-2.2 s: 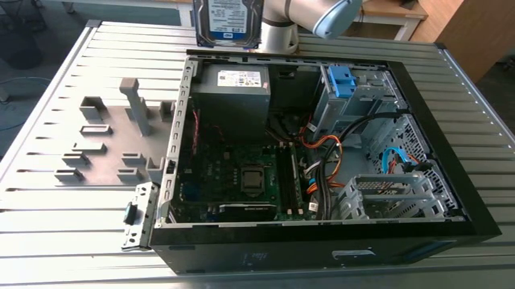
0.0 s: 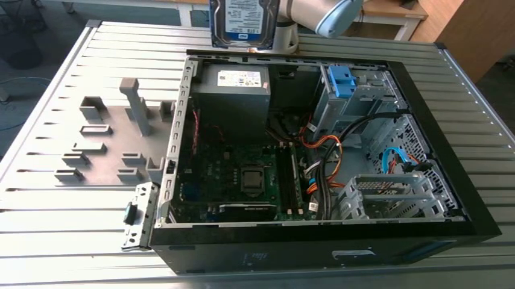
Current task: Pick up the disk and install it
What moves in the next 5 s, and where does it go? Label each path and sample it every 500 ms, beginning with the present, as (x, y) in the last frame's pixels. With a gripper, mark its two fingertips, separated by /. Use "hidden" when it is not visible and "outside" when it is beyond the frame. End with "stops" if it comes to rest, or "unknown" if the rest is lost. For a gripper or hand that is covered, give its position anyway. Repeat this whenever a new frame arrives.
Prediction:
hard disk in blue caddy: (245, 12) (248, 12) (252, 13) (255, 13) (259, 13) (262, 13) (266, 13) (270, 14) (274, 14) (278, 14) (282, 15)

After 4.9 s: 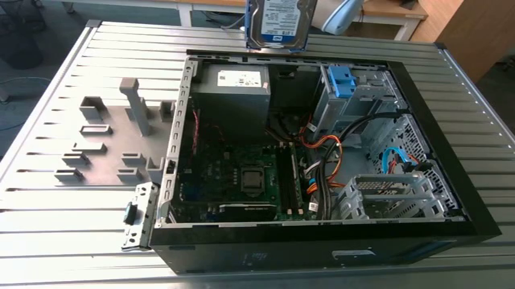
hard disk in blue caddy: (281, 14) (284, 15) (288, 15) (291, 15) (294, 15) (296, 15) (299, 16) (300, 17) (301, 19) (302, 21) (303, 23)

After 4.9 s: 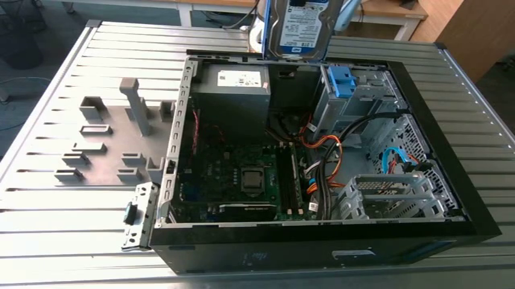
hard disk in blue caddy: (303, 22) (303, 25) (304, 27) (305, 29) (305, 30) (306, 32) (307, 33) (308, 35) (309, 37) stops
gripper: outside outside/(296, 1) outside/(297, 4) outside/(298, 6) outside/(298, 8) outside/(299, 10) (297, 2)/(299, 12) (298, 4)/(300, 14) (298, 6)/(301, 16) (299, 8)/(301, 19) (299, 10)/(302, 21)

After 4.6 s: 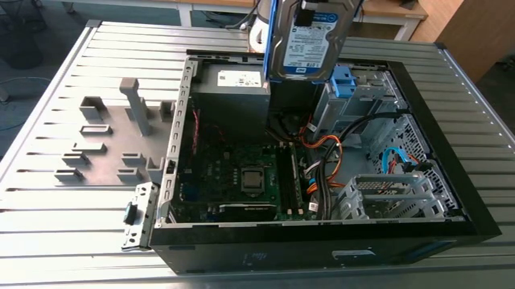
hard disk in blue caddy: (310, 39) (310, 41) (311, 42) (311, 44) (312, 45) (312, 47) (313, 48) (313, 50) (314, 52) stops
gripper: (299, 8)/(301, 19) (299, 10)/(302, 21) (300, 12)/(302, 23) (301, 14)/(303, 26) (301, 16)/(304, 28) (302, 18)/(304, 30) (302, 20)/(305, 32) (303, 21)/(305, 34) (303, 23)/(306, 36) stops

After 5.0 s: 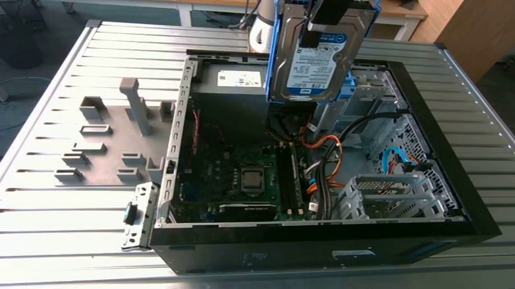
hard disk in blue caddy: (315, 55) (315, 56) (316, 58) (316, 59) (317, 61) (318, 63) (318, 64) (319, 66) (320, 68) (321, 70) (322, 72)
gripper: (304, 27)/(307, 40) (305, 29)/(308, 42) (305, 31)/(308, 44) (306, 33)/(309, 46) (306, 34)/(310, 48) (307, 36)/(310, 50) (307, 38)/(311, 53) (308, 40)/(311, 55) (309, 43)/(312, 57) (309, 45)/(313, 60) (310, 47)/(313, 62)

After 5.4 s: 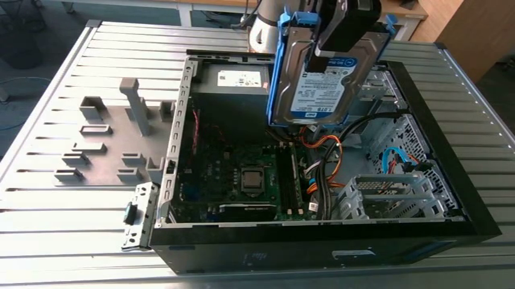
hard disk in blue caddy: (323, 74) (324, 77) (325, 80) (327, 85) (329, 92) (331, 97) (333, 102) (335, 106) (336, 111) (338, 116) (340, 122)
gripper: (310, 49)/(314, 64) (311, 51)/(315, 67) (312, 55)/(316, 72) (314, 60)/(318, 77) (316, 68)/(320, 86) (317, 73)/(322, 92) (318, 78)/(323, 97) (320, 82)/(324, 101) (321, 86)/(326, 106) (322, 90)/(327, 111) (324, 97)/(329, 118)

